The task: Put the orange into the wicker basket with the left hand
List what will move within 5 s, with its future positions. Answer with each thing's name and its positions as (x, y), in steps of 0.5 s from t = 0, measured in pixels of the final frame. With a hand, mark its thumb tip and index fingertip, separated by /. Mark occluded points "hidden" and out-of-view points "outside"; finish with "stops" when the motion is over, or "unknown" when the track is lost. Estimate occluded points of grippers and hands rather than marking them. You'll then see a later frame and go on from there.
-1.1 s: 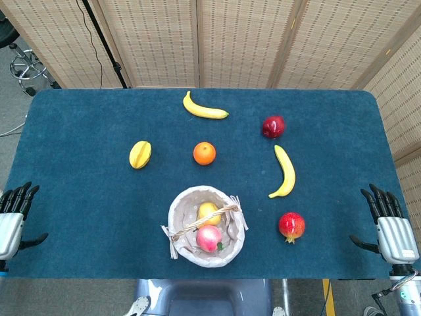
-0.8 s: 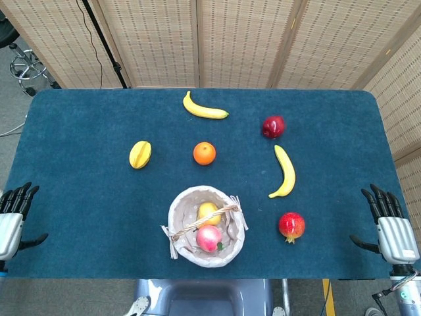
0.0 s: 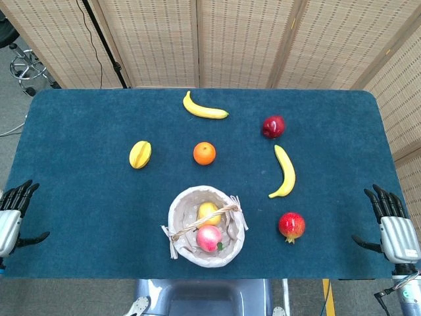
orange: (205, 153) (205, 153) (205, 153) (205, 153) (205, 153) (205, 153) (204, 149) (202, 141) (197, 132) (194, 147) (207, 177)
left robot hand: (49, 232)/(39, 184) (59, 194)/(51, 146) (100, 166)/(99, 122) (145, 167)/(155, 125) (176, 168)/(190, 130) (192, 171)/(205, 139) (195, 165)/(206, 138) (194, 151)/(203, 129) (187, 142)/(198, 118) (183, 159)/(195, 131) (195, 188)/(208, 161)
right robot hand: (352, 236)/(364, 190) (357, 234)/(372, 188) (356, 234)/(368, 188) (350, 235)/(360, 190) (349, 235)/(358, 190) (349, 235)/(359, 190) (347, 236)/(358, 191) (346, 238)/(356, 192) (344, 238)/(354, 192) (345, 238)/(354, 192) (349, 237)/(361, 191)

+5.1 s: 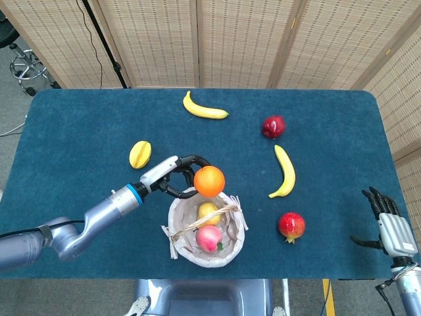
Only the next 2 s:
orange: (209, 181) (218, 207) (201, 220) stops
cloth-lined wicker basket: (206, 226) (209, 231) (214, 228) stops
yellow pear: (209, 214) (210, 218) (224, 217) stops
pink peach: (209, 238) (211, 241) (220, 242) stops
left robot hand: (197, 192)/(210, 166) (205, 215)/(220, 192) (193, 222)/(213, 181) (153, 187)/(166, 144) (62, 193)/(52, 150)

